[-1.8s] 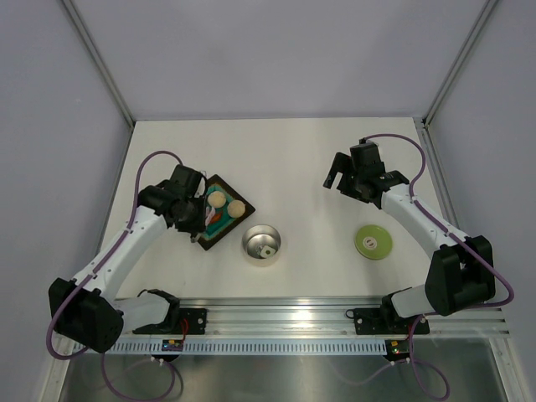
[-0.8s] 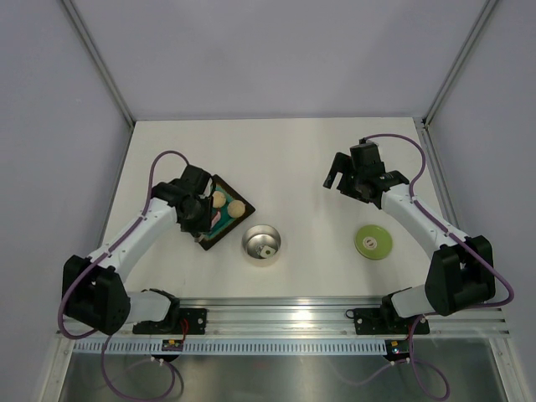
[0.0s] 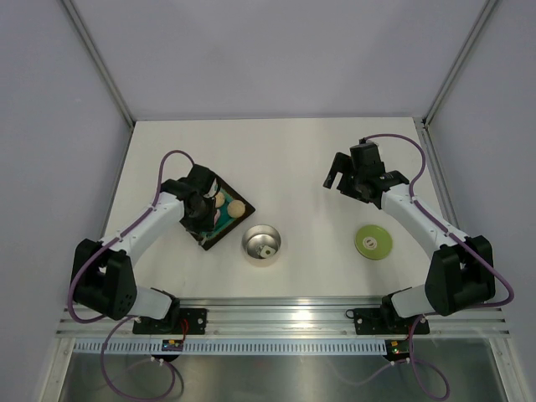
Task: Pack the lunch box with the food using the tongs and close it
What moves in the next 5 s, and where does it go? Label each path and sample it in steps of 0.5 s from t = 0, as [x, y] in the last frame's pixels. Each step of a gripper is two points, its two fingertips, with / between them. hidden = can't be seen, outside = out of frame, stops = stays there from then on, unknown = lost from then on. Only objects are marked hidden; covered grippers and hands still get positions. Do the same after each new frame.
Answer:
pink-tipped metal tongs: [209, 226] [207, 209] [209, 212] [232, 226] [246, 245] [237, 241] [228, 236] [219, 232] [217, 229] [221, 229] [224, 229]
red-orange food piece: [214, 215] [213, 194] [216, 199] [245, 216] [261, 234] [260, 237] [258, 240] [256, 243] stops
robot's left gripper: [202, 233]/[209, 233] [202, 217]/[209, 217] [204, 220]/[211, 220] [226, 232]/[232, 234] [237, 250]/[243, 252] [240, 252]/[246, 254] [240, 253]/[247, 255] [225, 237]/[232, 239] [210, 238]/[215, 238] [214, 237]/[223, 237] [218, 238]/[225, 237]

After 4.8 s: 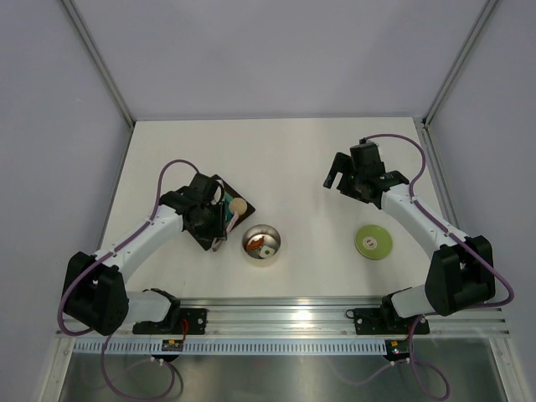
pink-tipped metal tongs: [224, 229] [223, 229] [225, 228] [229, 227] [231, 226] [233, 224] [234, 220] [230, 221] [225, 220] [230, 207] [231, 204]
robot's left gripper: [217, 238]/[226, 238] [216, 238]/[223, 237] [218, 236]/[226, 236] [221, 235]/[231, 235] [222, 235]/[233, 234] [222, 232]/[233, 232] [225, 228]/[235, 227] [225, 228]/[232, 227] [220, 229]/[226, 229] [224, 209]/[230, 208] [231, 209]/[236, 209]

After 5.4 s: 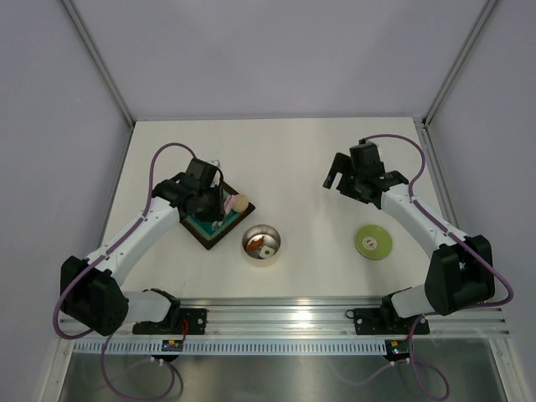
pink-tipped metal tongs: [224, 211] [221, 209] [224, 210] [229, 214] [229, 216] [226, 214] [228, 213] [231, 219] [236, 235] [242, 245] [249, 249]
round beige bun: [240, 203] [240, 203] [240, 203] [240, 203] [239, 203] [238, 202] [234, 201] [238, 206] [252, 219] [260, 230] [262, 237]
robot's left gripper: [219, 219]/[225, 218] [216, 213]/[222, 213] [218, 220]/[226, 220] [220, 222]/[231, 221] [221, 223]/[231, 222] [218, 221]/[229, 220] [220, 220]/[231, 219] [217, 224]/[223, 223] [216, 236]/[222, 237] [232, 255]/[237, 257] [233, 256]/[243, 260]

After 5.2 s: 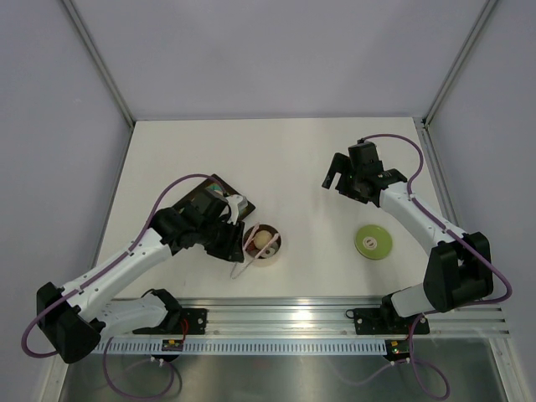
pink-tipped metal tongs: [252, 250] [232, 262] [214, 274] [214, 274] [214, 275] [216, 264] [223, 248] [259, 243] [304, 248] [322, 257] [324, 260]
robot's left gripper: [234, 256]/[243, 259] [237, 249]/[239, 249] [213, 234]/[215, 234] [206, 255]/[225, 252] [215, 270]/[226, 267] [227, 264]/[228, 264] [224, 232]/[225, 232] [279, 239]/[279, 239] [326, 246]/[326, 246] [325, 253]/[333, 262] [314, 246]/[327, 260]
robot's right gripper: [324, 184]/[349, 194] [324, 185]/[349, 194] [323, 185]/[348, 194] [323, 184]/[348, 194] [323, 184]/[348, 194] [323, 184]/[348, 194] [326, 181]/[351, 191] [340, 181]/[367, 191] [383, 181]/[406, 201] [388, 183]/[410, 204] [388, 184]/[411, 204]

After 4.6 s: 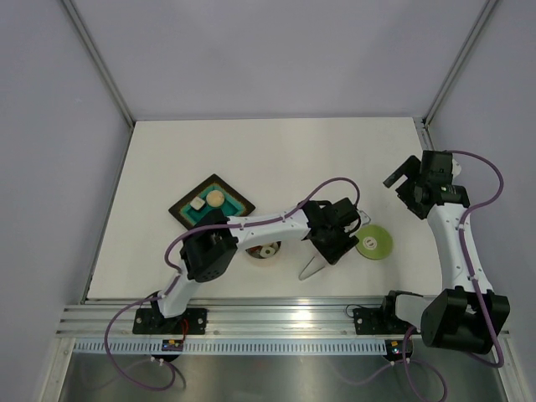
pink-tipped metal tongs: [324, 260] [324, 260] [324, 260] [324, 260] [324, 260] [324, 260] [323, 260] [318, 257] [279, 222] [240, 202] [234, 208]
robot's left gripper: [325, 250]/[335, 263] [306, 243]/[323, 260] [299, 244]/[322, 263] [304, 254]/[325, 275] [301, 253]/[324, 272] [302, 256]/[322, 273] [310, 261]/[319, 268] [310, 263]/[311, 264] [286, 224]/[287, 225] [237, 209]/[240, 210] [226, 215]/[231, 216]
robot's right gripper: [388, 184]/[410, 206] [389, 184]/[411, 205] [385, 189]/[407, 210] [382, 189]/[404, 210] [381, 189]/[403, 209] [379, 188]/[401, 208] [378, 188]/[400, 207] [378, 188]/[400, 207] [378, 187]/[400, 206] stops

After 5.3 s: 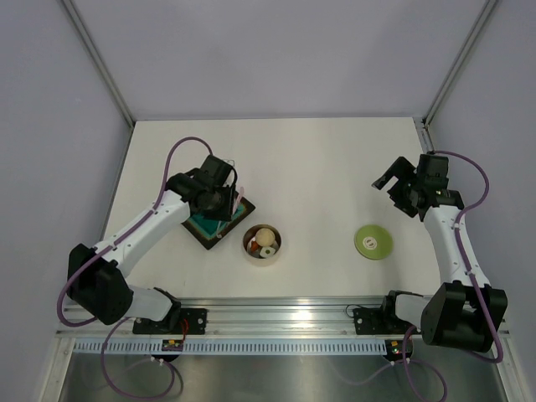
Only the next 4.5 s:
pink-tipped metal tongs: [229, 212] [223, 216] [211, 218] [195, 216] [186, 214] [190, 218] [194, 220] [197, 217] stops
robot's left gripper: [221, 218]/[230, 219] [214, 224]/[223, 224] [209, 226]/[216, 226] [181, 222]/[188, 221] [182, 229]/[189, 228] [188, 232]/[196, 231] [188, 231]/[198, 230] [190, 228]/[201, 227] [192, 225]/[201, 224] [187, 222]/[195, 221]

